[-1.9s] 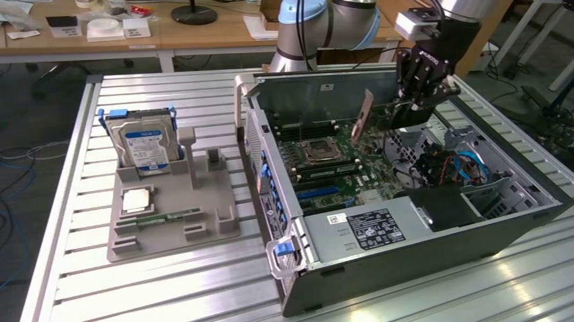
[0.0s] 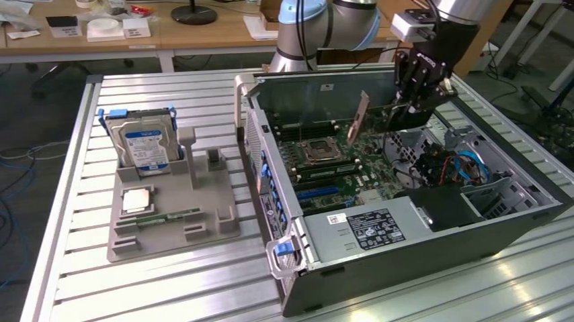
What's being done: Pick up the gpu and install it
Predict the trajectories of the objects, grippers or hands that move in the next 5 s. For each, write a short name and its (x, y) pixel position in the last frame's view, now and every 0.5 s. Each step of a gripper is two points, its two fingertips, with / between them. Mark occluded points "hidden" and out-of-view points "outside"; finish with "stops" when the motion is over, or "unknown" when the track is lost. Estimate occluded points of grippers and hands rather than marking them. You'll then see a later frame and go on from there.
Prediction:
graphics card with metal bracket: (393, 117) (392, 118) (392, 118) (392, 118) (391, 119) (390, 120) (388, 121) (388, 123) (388, 124) (386, 125) (384, 126)
gripper: (398, 113)/(403, 119) (396, 114)/(402, 120) (397, 114)/(402, 120) (397, 115)/(402, 121) (397, 115)/(402, 121) (395, 115)/(399, 121) (393, 116)/(398, 122) (394, 118)/(399, 125) (394, 120)/(399, 126) (392, 121)/(397, 128) (387, 122)/(392, 129)

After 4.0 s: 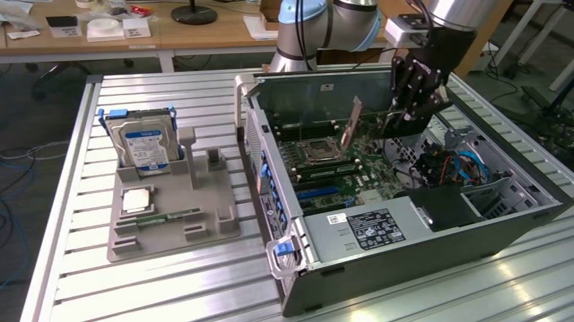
graphics card with metal bracket: (388, 124) (386, 125) (384, 126) (381, 126) (379, 127) (378, 127) (377, 127) (375, 127) stops
gripper: (394, 120)/(399, 126) (392, 121)/(397, 128) (387, 122)/(392, 129) (385, 123)/(390, 129) (384, 123)/(389, 129) (383, 123)/(387, 129) (383, 123)/(387, 129) (380, 124)/(384, 131) stops

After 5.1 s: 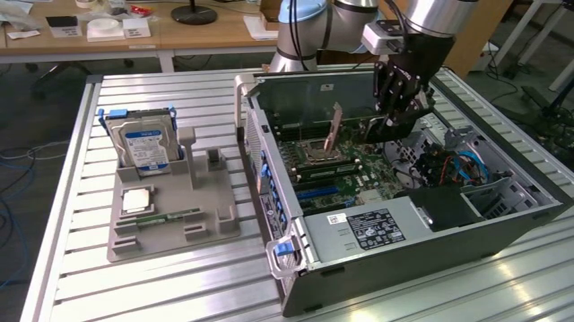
graphics card with metal bracket: (371, 129) (368, 129) (365, 130) (362, 132) (361, 134) (361, 135) (360, 136) (359, 137) stops
gripper: (377, 125)/(382, 132) (376, 125)/(381, 132) (370, 127)/(375, 133) (366, 131)/(371, 138) (366, 131)/(371, 138) (366, 132)/(371, 139) (366, 132)/(371, 139) stops

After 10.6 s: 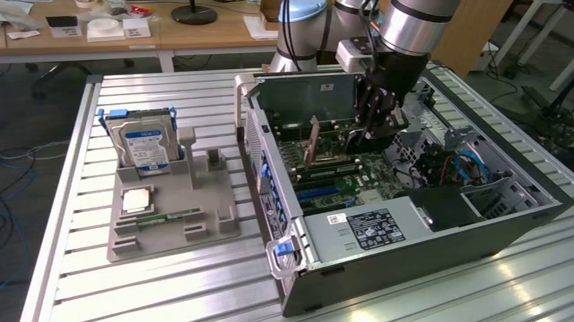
gripper: (358, 137)/(362, 144) (357, 137)/(362, 144) (357, 138)/(361, 145) (357, 138)/(361, 145) (357, 138)/(360, 145) (356, 140)/(360, 147) (355, 141)/(358, 148) (353, 143)/(357, 150) stops

